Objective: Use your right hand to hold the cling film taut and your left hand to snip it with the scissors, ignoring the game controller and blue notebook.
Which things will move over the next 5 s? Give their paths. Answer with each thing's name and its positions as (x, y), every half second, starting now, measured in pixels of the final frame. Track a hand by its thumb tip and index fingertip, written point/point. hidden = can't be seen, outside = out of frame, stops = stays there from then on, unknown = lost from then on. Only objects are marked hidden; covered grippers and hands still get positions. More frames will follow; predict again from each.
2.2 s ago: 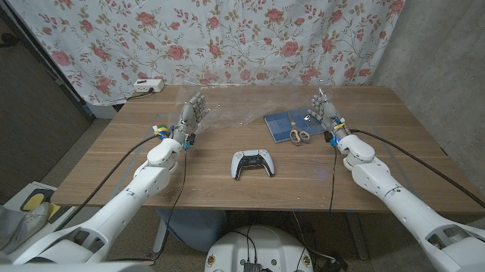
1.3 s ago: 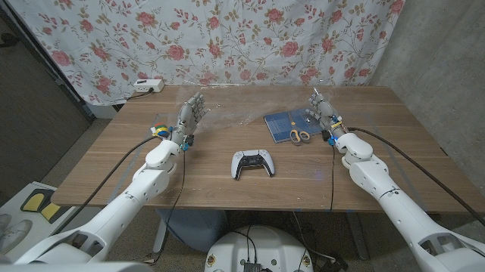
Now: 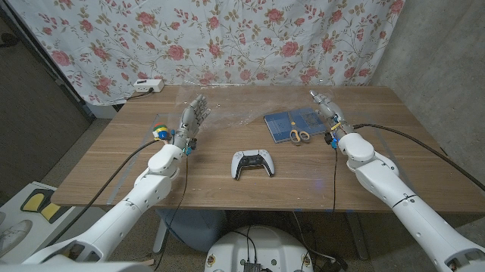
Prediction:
right robot hand: (311, 91)/(314, 97) (309, 93)/(317, 96) (307, 95)/(319, 96) (304, 98)/(318, 98) (301, 101)/(315, 100) (300, 104)/(314, 102) (299, 106)/(312, 104) (296, 108)/(309, 106) (293, 109)/(306, 107) (290, 110)/(303, 109) (289, 112)/(301, 110)

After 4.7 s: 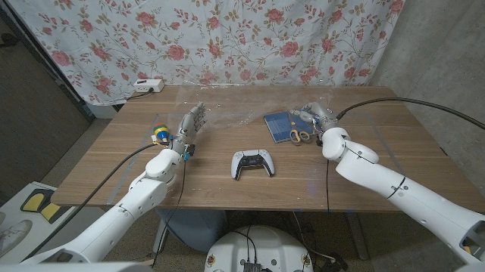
right robot hand: (289, 111)/(302, 110) (289, 113)/(301, 111) (289, 114)/(301, 112) (289, 115)/(301, 113) (289, 116)/(302, 115) (289, 118)/(302, 116) (289, 118)/(301, 117) (287, 120)/(300, 118) stops

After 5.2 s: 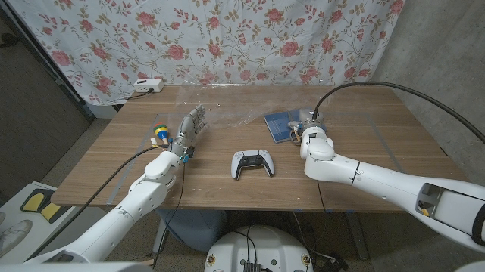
robot's right hand: (292, 124) (293, 125) (292, 128) (291, 131) (289, 133) (291, 134) (296, 136) (298, 134) (300, 131) (301, 128) (302, 127)

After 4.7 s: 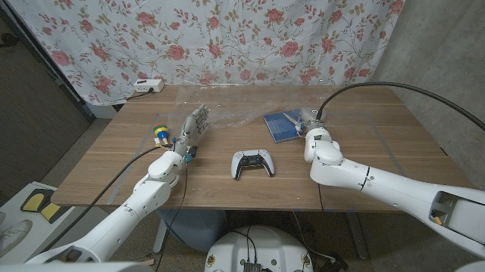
scissors with orange and grey handles: (301, 128) (302, 127) (305, 127) (307, 128) (308, 129) (306, 128) (306, 127) (307, 127) (309, 125) (310, 122) (309, 118)
left robot hand: (204, 105)/(208, 108) (204, 104)/(209, 108) (206, 104)/(210, 107) (207, 104)/(211, 107) (208, 104)/(212, 107) (208, 104)/(213, 107) (208, 104)/(214, 107) (208, 104)/(214, 107) (208, 104)/(215, 107) (209, 104)/(216, 106) (212, 104)/(219, 105)
right robot hand: (296, 126)/(300, 122) (297, 126)/(301, 122) (299, 125)/(303, 121) (300, 124)/(304, 120) (301, 123)/(304, 119) (299, 122)/(302, 117) (298, 120)/(302, 115) (299, 118)/(303, 114) (302, 116)/(306, 111) (304, 111)/(308, 109) (304, 107)/(309, 106)

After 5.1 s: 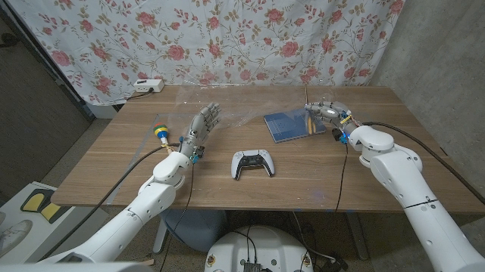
scissors with orange and grey handles: (309, 117) (308, 113) (306, 110) (305, 107) (301, 104) (296, 101) (292, 101) (289, 100) (287, 100) (285, 100) (282, 99)
left robot hand: (212, 104)/(219, 104) (217, 100)/(227, 102) (223, 98)/(233, 101) (229, 97)/(240, 100) (236, 98)/(249, 104) (242, 100)/(256, 106) (248, 100)/(261, 107) (251, 101)/(264, 108) (255, 104)/(267, 108) (260, 107)/(270, 109) (263, 108)/(273, 110)
right robot hand: (305, 107)/(309, 105) (304, 103)/(308, 102) (303, 99)/(307, 100) (302, 95)/(305, 97) (299, 92)/(302, 95) (294, 90)/(296, 94) (291, 89)/(291, 95) (288, 89)/(288, 95) (286, 89)/(285, 95) (283, 88)/(282, 95) (280, 87)/(279, 95)

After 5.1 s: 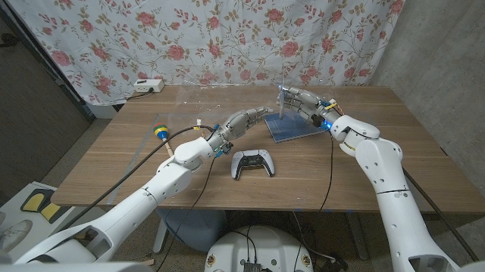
scissors with orange and grey handles: (282, 99) (279, 100) (278, 100) (277, 100) (277, 101) (275, 102) stops
left robot hand: (264, 108)/(274, 110) (266, 110)/(275, 112) (268, 109)/(276, 112) (270, 109)/(277, 112) (271, 109)/(278, 112) (272, 110)/(279, 112) (273, 112)/(280, 112) (273, 112)/(282, 113) stops
right robot hand: (280, 87)/(279, 94) (277, 88)/(277, 95) (276, 89)/(275, 96) (275, 89)/(274, 96) (273, 89)/(273, 96) (272, 90)/(272, 97) (270, 91)/(270, 99) stops

